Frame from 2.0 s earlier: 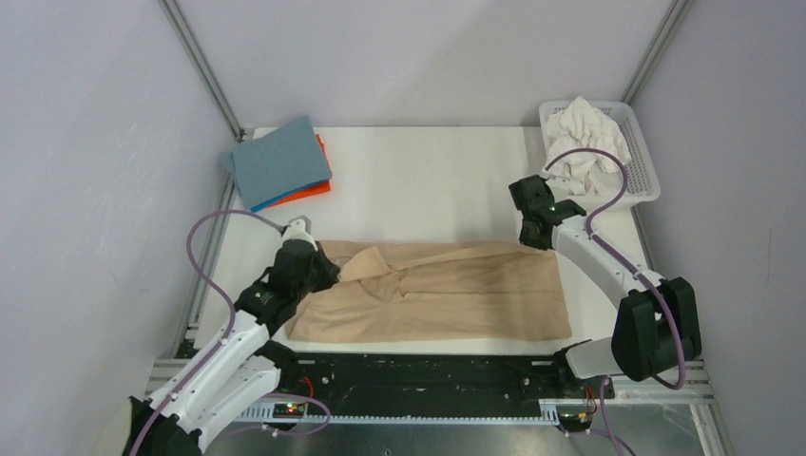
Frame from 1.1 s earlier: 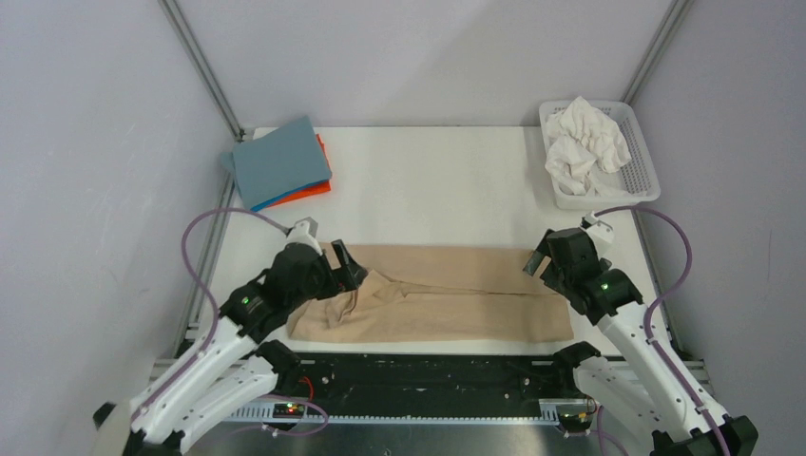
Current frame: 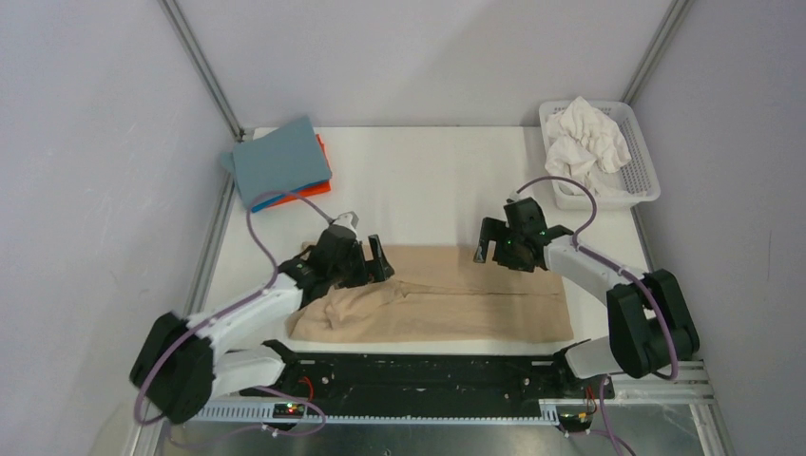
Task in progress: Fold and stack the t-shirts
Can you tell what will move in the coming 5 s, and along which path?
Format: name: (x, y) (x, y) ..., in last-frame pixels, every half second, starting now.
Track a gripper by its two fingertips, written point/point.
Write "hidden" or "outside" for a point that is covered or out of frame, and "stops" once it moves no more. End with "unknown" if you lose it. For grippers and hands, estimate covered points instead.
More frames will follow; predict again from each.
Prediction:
tan t-shirt: (431, 293) (433, 277) (421, 253) (419, 246) (422, 248) (422, 248) (422, 248) (423, 250) (424, 252) (424, 225) (424, 217)
robot's left gripper: (362, 277)/(393, 271) (395, 216)/(421, 204) (438, 171)/(455, 153) (424, 158)/(438, 137) (414, 130)/(432, 113) (375, 230)/(407, 228) (365, 333)/(394, 333) (379, 353)/(387, 353) (388, 353)/(388, 353) (397, 285)/(397, 285) (392, 231)/(392, 231)
robot's right gripper: (476, 258)/(509, 265) (476, 277)/(507, 286) (404, 306)/(431, 306) (411, 322)/(440, 316) (421, 334)/(446, 323) (465, 323)/(493, 327) (458, 338)/(475, 342) (470, 354)/(470, 354) (468, 355)/(468, 355) (464, 293)/(464, 293) (465, 238)/(465, 238)

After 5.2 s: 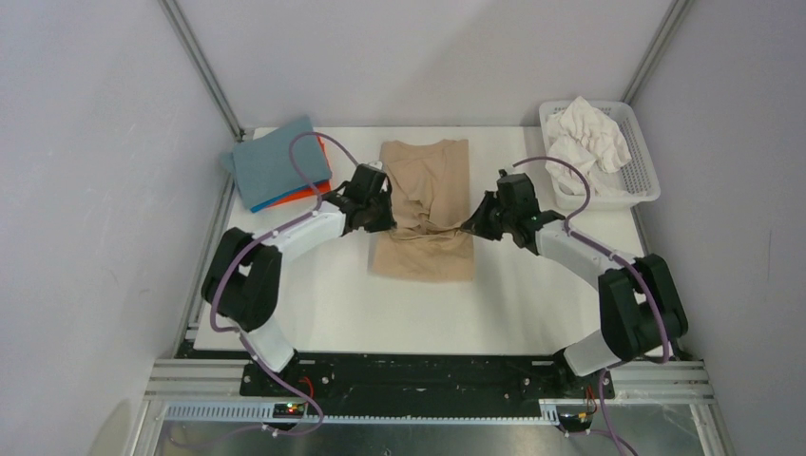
tan t-shirt: (424, 213) (424, 211) (424, 209) (424, 203) (424, 191) (425, 191) (426, 190) (423, 195) (419, 223) (417, 268) (416, 271)
robot's left gripper: (394, 225)/(394, 225) (395, 211)/(397, 211) (372, 204)/(402, 197) (338, 250)/(369, 240) (358, 256)/(386, 245) (377, 244)/(388, 240) (387, 240)/(387, 240) (387, 240)/(387, 240) (374, 288)/(374, 288) (377, 315)/(377, 315) (369, 292)/(369, 292)
robot's right gripper: (463, 227)/(463, 227) (464, 215)/(464, 215) (449, 203)/(477, 214) (399, 235)/(426, 239) (398, 184)/(424, 189) (439, 220)/(467, 227) (464, 244)/(481, 252) (465, 249)/(466, 250) (461, 287)/(461, 287) (475, 341)/(475, 341) (477, 301)/(477, 301)

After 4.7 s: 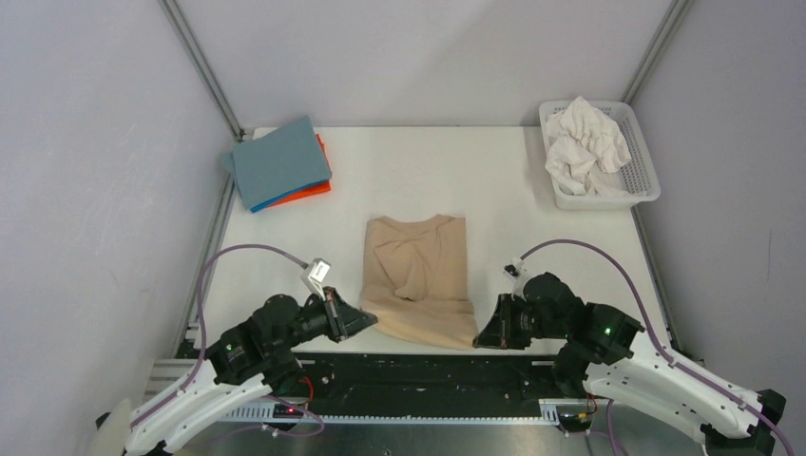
tan t-shirt: (417, 281) (415, 262) (413, 243) (413, 235) (419, 224) (419, 223) (419, 223) (417, 215) (417, 217) (421, 246) (423, 257)
robot's left gripper: (376, 316)/(376, 316) (365, 274)/(365, 274) (359, 236)/(359, 236) (366, 210)/(366, 210) (382, 186)/(382, 186) (371, 174)/(397, 163) (401, 197)/(428, 192) (400, 187)/(425, 179) (399, 186)/(423, 175) (386, 236)/(415, 228) (399, 241)/(429, 237)
robot's right gripper: (476, 343)/(476, 343) (475, 282)/(475, 282) (471, 244)/(471, 244) (473, 222)/(473, 222) (476, 197)/(476, 197) (479, 179)/(494, 190) (443, 190)/(467, 201) (443, 182)/(464, 196) (442, 180)/(463, 195) (443, 212)/(465, 226) (438, 227)/(462, 239)

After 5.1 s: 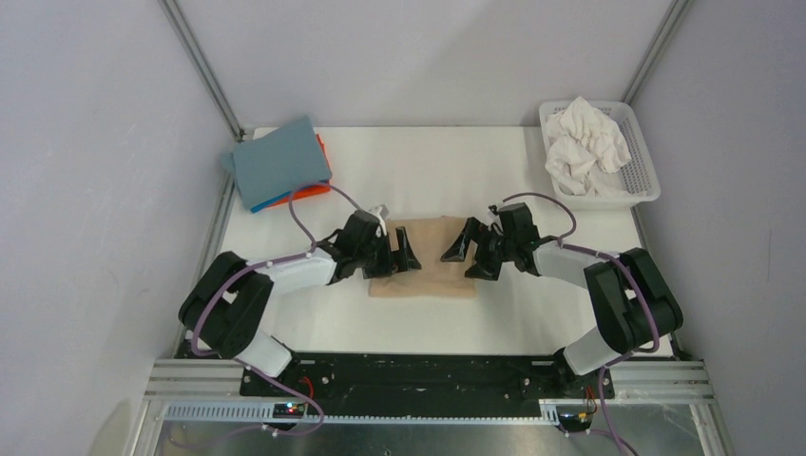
tan t-shirt: (423, 258) (423, 259) (423, 259) (425, 259) (417, 248) (375, 209) (328, 162) (316, 140) (305, 133) (296, 137) (287, 144)
robot's left gripper: (392, 272)/(420, 267) (369, 265)/(399, 260) (353, 256)/(385, 250) (377, 252)/(393, 251) (381, 241)/(381, 241) (347, 180)/(347, 180) (311, 133)/(311, 133) (304, 111)/(304, 111) (293, 103)/(293, 103) (275, 116)/(275, 116) (256, 128)/(256, 128)
robot's right gripper: (443, 258)/(465, 272) (457, 246)/(478, 261) (524, 238)/(548, 258) (525, 248)/(550, 269) (532, 248)/(557, 269) (534, 248)/(558, 270) (535, 251)/(560, 273) (536, 251)/(561, 274) (536, 252)/(561, 275) stops

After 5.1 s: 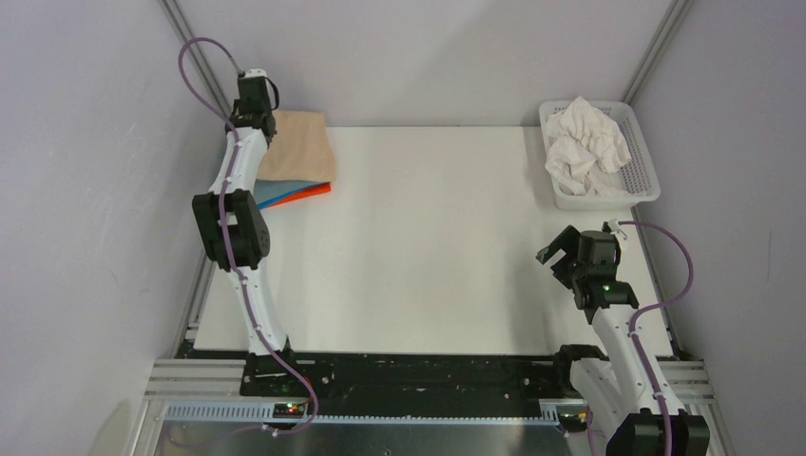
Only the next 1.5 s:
robot's left gripper: (254, 130)/(254, 130) (228, 142)/(261, 135) (265, 145)/(299, 132) (311, 259)/(345, 252)
robot's right gripper: (541, 252)/(568, 276) (542, 254)/(569, 278) (541, 253)/(569, 276) (530, 265)/(561, 283)

